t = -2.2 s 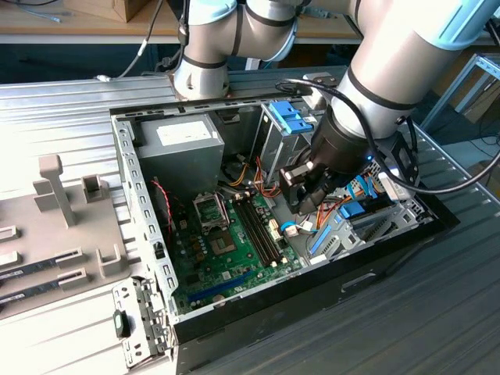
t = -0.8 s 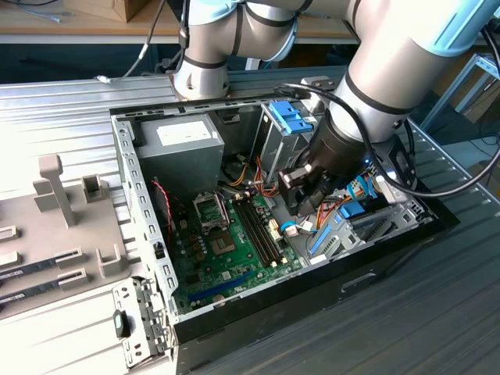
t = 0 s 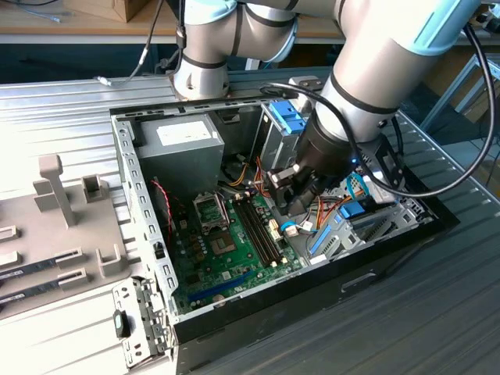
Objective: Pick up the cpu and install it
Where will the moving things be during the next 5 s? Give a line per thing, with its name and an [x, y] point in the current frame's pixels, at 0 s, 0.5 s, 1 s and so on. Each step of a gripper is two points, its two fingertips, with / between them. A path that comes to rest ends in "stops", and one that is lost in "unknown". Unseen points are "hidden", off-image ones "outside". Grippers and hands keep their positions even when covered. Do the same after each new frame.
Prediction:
square CPU chip: [287, 214] [283, 213] [281, 213] [280, 213] [278, 214] [275, 214] [271, 215] [270, 215] stops
gripper: [303, 202]/[283, 209] [299, 202]/[278, 208] [297, 202]/[276, 208] [295, 202]/[275, 209] [294, 203]/[274, 210] [292, 204]/[271, 210] [286, 204]/[266, 210] [285, 204]/[264, 210] stops

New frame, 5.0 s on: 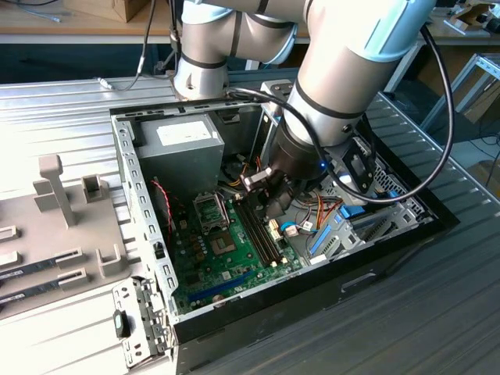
square CPU chip: [266, 216] [265, 216] [263, 217] [262, 217] [260, 217] [258, 218] [257, 218] [255, 219] stops
gripper: [281, 205]/[260, 211] [280, 205]/[259, 212] [278, 206]/[257, 212] [277, 206]/[256, 213] [275, 207]/[254, 213] [273, 208]/[252, 214] [272, 208]/[251, 215] [271, 209]/[249, 215] [269, 209]/[247, 216] stops

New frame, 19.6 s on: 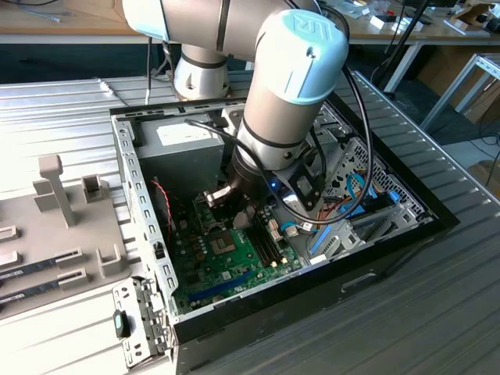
square CPU chip: [234, 226] [234, 226] [234, 227] [234, 228] [233, 229] [233, 230] [232, 231] [230, 233] [228, 235] [226, 236] [223, 239]
gripper: [249, 216]/[229, 223] [248, 217]/[228, 223] [248, 218]/[228, 224] [248, 219]/[228, 225] [248, 220]/[228, 226] [247, 220]/[227, 226] [247, 221]/[227, 227] [246, 222]/[226, 228] [246, 223]/[226, 229] [241, 226]/[220, 232] [238, 228]/[218, 235]

